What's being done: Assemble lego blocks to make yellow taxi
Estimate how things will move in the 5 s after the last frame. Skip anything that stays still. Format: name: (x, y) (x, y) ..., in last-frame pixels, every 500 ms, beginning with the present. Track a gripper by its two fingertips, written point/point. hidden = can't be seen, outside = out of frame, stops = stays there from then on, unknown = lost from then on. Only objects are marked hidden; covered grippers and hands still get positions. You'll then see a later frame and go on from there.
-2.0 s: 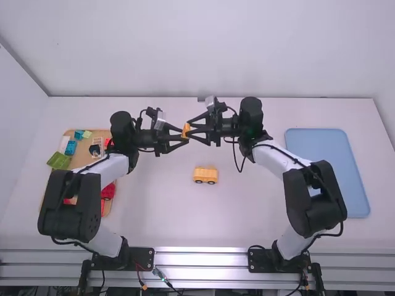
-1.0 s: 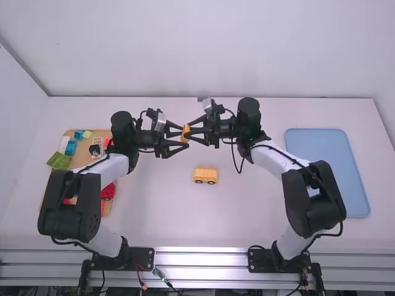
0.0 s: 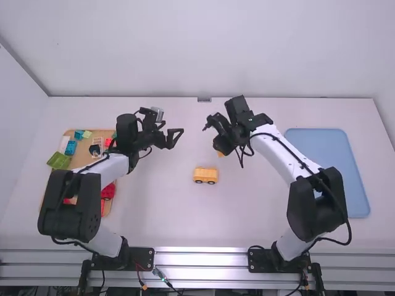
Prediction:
yellow lego brick: (222, 151) (238, 174) (239, 180) (238, 180) (237, 178) (237, 178) (237, 178) (238, 178) (237, 178) (234, 176) (231, 175)
robot's left gripper: (166, 122)/(183, 130) (164, 121)/(182, 129) (164, 122)/(181, 130) (164, 122)/(181, 130) (172, 131)/(185, 147) (182, 140)/(188, 162) (190, 146)/(192, 170) (190, 146)/(192, 170) (190, 145)/(192, 169) (190, 146)/(192, 169) (202, 154)/(202, 179)
robot's right gripper: (214, 146)/(219, 141) (232, 174)/(234, 168) (233, 179)/(235, 172) (232, 188)/(235, 167) (226, 173)/(231, 151) (228, 170)/(239, 150) (230, 182)/(239, 161) (235, 183)/(241, 170) (235, 184)/(239, 173) stops

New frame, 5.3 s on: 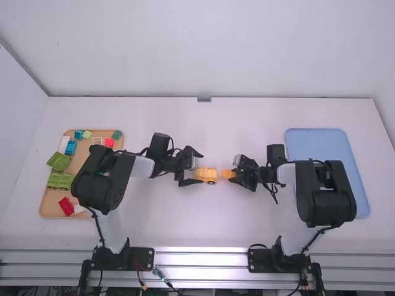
yellow lego brick: (230, 175) (218, 170) (211, 169) (212, 167) (214, 168) (214, 169) (214, 170) (213, 170) stops
robot's left gripper: (203, 156)/(203, 180) (204, 164)/(203, 185) (205, 165)/(204, 179) (206, 164)/(205, 184) (207, 166)/(206, 181) (207, 169)/(206, 183) (207, 170)/(205, 184) (208, 168)/(207, 181) stops
robot's right gripper: (230, 179)/(231, 173) (217, 174)/(217, 167) (211, 173)/(212, 166) (214, 171)/(215, 164) (214, 171)/(215, 164) (214, 173)/(214, 167) (214, 173)/(214, 167) (214, 173)/(215, 166) (211, 172)/(212, 165) (213, 171)/(213, 165) (209, 173)/(210, 166)

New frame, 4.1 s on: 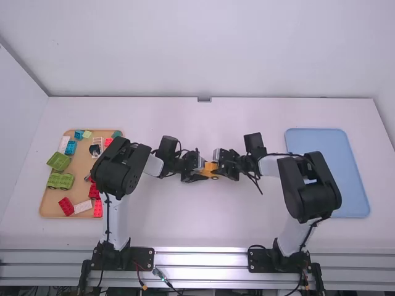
robot's left gripper: (207, 164)/(208, 177) (208, 166)/(207, 179) (208, 167)/(207, 180) (208, 165)/(208, 179) (208, 165)/(207, 178) (206, 164)/(206, 177) (206, 164)/(206, 177) (207, 164)/(207, 177) (206, 161)/(207, 183) (197, 162)/(198, 184) (175, 135)/(180, 158)
robot's right gripper: (211, 171)/(212, 164) (212, 171)/(213, 165) (209, 173)/(210, 166) (210, 173)/(210, 166) (210, 172)/(210, 166) (208, 171)/(208, 165) (208, 171)/(209, 164) (210, 172)/(211, 163) (206, 171)/(207, 151) (214, 176)/(216, 153) (201, 180)/(203, 159)

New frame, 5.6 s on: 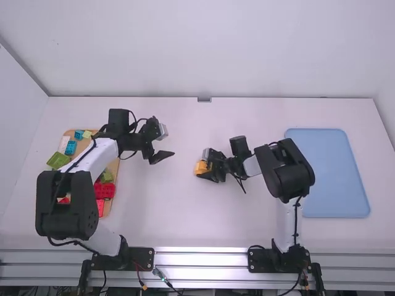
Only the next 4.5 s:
yellow lego brick: (206, 166) (268, 152) (316, 154) (310, 161) (312, 165) (313, 167) hidden hidden hidden (313, 168)
yellow wheeled lego base: (206, 171) (268, 157) (315, 160) (310, 167) (311, 170) (311, 171) hidden hidden hidden (311, 171)
robot's left gripper: (167, 131)/(174, 153) (163, 125)/(171, 148) (159, 119)/(168, 142) (156, 118)/(167, 140) (154, 115)/(167, 136) (141, 109)/(162, 123) (132, 102)/(157, 116) (119, 114)/(141, 120) (120, 144)/(133, 145) (128, 168)/(130, 168)
robot's right gripper: (199, 175)/(201, 163) (245, 154)/(253, 143) (308, 157)/(322, 154) (301, 161)/(316, 159) (297, 163)/(318, 163) (289, 134)/(313, 126) (258, 120)/(285, 106) (279, 116)/(305, 110) (285, 135)/(299, 135) (285, 160)/(287, 160)

